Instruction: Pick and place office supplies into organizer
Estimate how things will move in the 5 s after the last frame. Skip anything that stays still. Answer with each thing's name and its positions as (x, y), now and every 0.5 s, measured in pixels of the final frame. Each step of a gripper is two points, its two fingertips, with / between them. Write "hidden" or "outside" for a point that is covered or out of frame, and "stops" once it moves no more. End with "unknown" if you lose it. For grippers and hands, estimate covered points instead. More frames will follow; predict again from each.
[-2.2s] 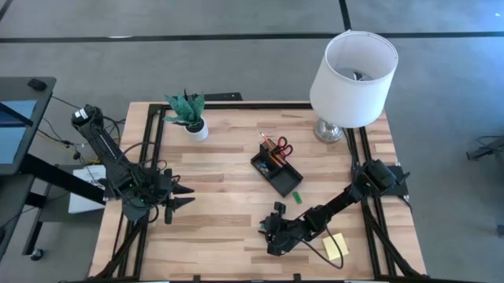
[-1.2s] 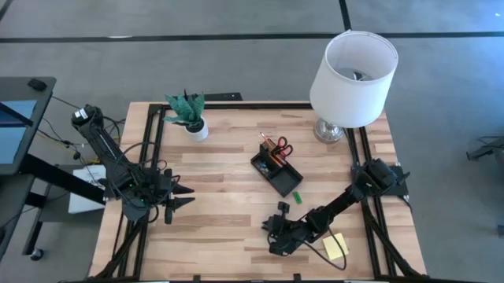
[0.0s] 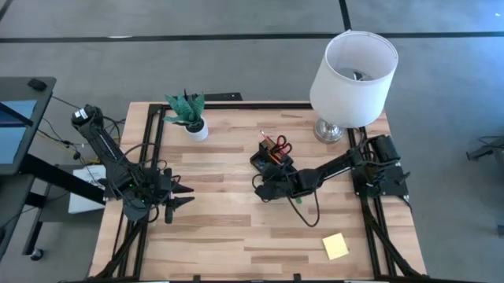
green eraser: (297, 197) (297, 197) (297, 197) (297, 197) (297, 197) (297, 197) (297, 197) (297, 197) (296, 197) (294, 205) (292, 207)
robot's right gripper: (261, 169)/(263, 166) (259, 170)/(264, 163) (250, 195)/(253, 190) (290, 219)/(292, 217) (297, 216)/(299, 213) (293, 210)/(299, 205) (293, 204)/(300, 200) (296, 201)/(301, 199) (294, 201)/(299, 199) (294, 206)/(295, 206) (288, 211)/(289, 210)

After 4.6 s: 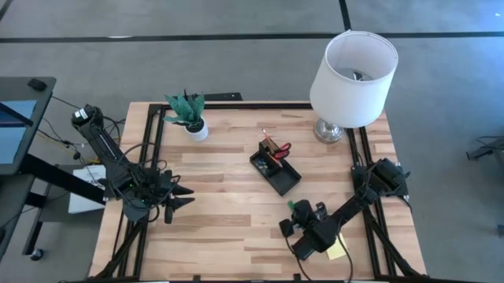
green eraser: (293, 207) (292, 207) (292, 207) (292, 207) (292, 207) (291, 207) (283, 207) (269, 192) hidden hidden hidden
robot's right gripper: (292, 209)/(293, 208) (287, 212)/(289, 210) (288, 216)/(294, 211) (290, 210)/(296, 206) (292, 208)/(297, 206) (290, 208)/(293, 206) (282, 207)/(285, 205) (266, 199)/(269, 197) (263, 167)/(266, 165) stops

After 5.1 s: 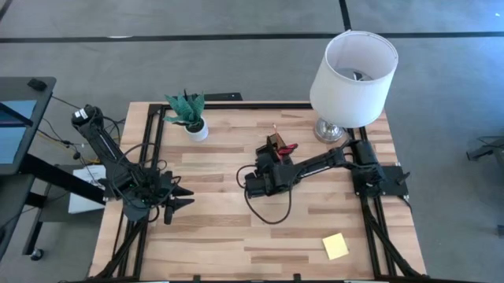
robot's left gripper: (194, 194)/(195, 200) (194, 194)/(195, 200) (194, 193)/(194, 200) (194, 189)/(195, 196) (194, 187)/(195, 193) (194, 187)/(195, 193) (194, 190)/(195, 196) (194, 194)/(194, 201) (191, 208)/(190, 214) stops
robot's right gripper: (261, 166)/(269, 163) (258, 167)/(263, 165) (268, 211)/(272, 207) (317, 255)/(322, 251) (331, 246)/(337, 243) (329, 247)/(337, 242) (331, 252)/(344, 247) (329, 245)/(342, 240) stops

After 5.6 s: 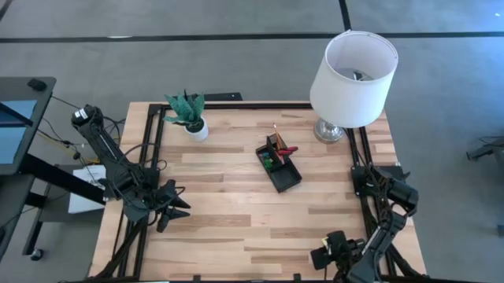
yellow sticky note pad: (335, 246) (335, 246) (336, 245) (338, 245) (338, 244) (338, 242) (337, 239) (333, 235) hidden hidden hidden
robot's right gripper: (325, 246)/(339, 242) (326, 247)/(343, 243) (324, 247)/(343, 243) (329, 245)/(350, 240) (328, 245)/(348, 239) (329, 246)/(344, 240) (328, 240)/(338, 237) (323, 236)/(331, 233) (317, 220)/(324, 218) (301, 193)/(308, 191) (287, 173)/(294, 171)

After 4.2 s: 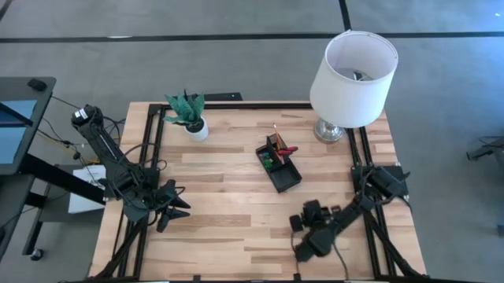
robot's right gripper: (310, 209)/(317, 207) (293, 183)/(300, 181) (280, 168)/(286, 166) (280, 167)/(290, 165) (276, 171)/(288, 167) (275, 175)/(288, 171) (274, 174)/(291, 168) (274, 174)/(292, 167) (278, 172)/(298, 166) (285, 206)/(303, 190) (332, 224)/(338, 195)

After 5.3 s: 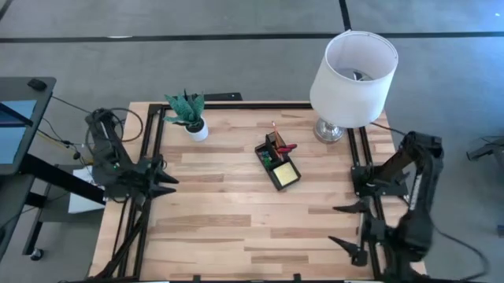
robot's right gripper: (331, 236)/(334, 208) (329, 203)/(331, 183) (329, 197)/(331, 176) (336, 192)/(334, 172) (336, 193)/(334, 173) (334, 199)/(332, 180) (335, 205)/(332, 186) stops

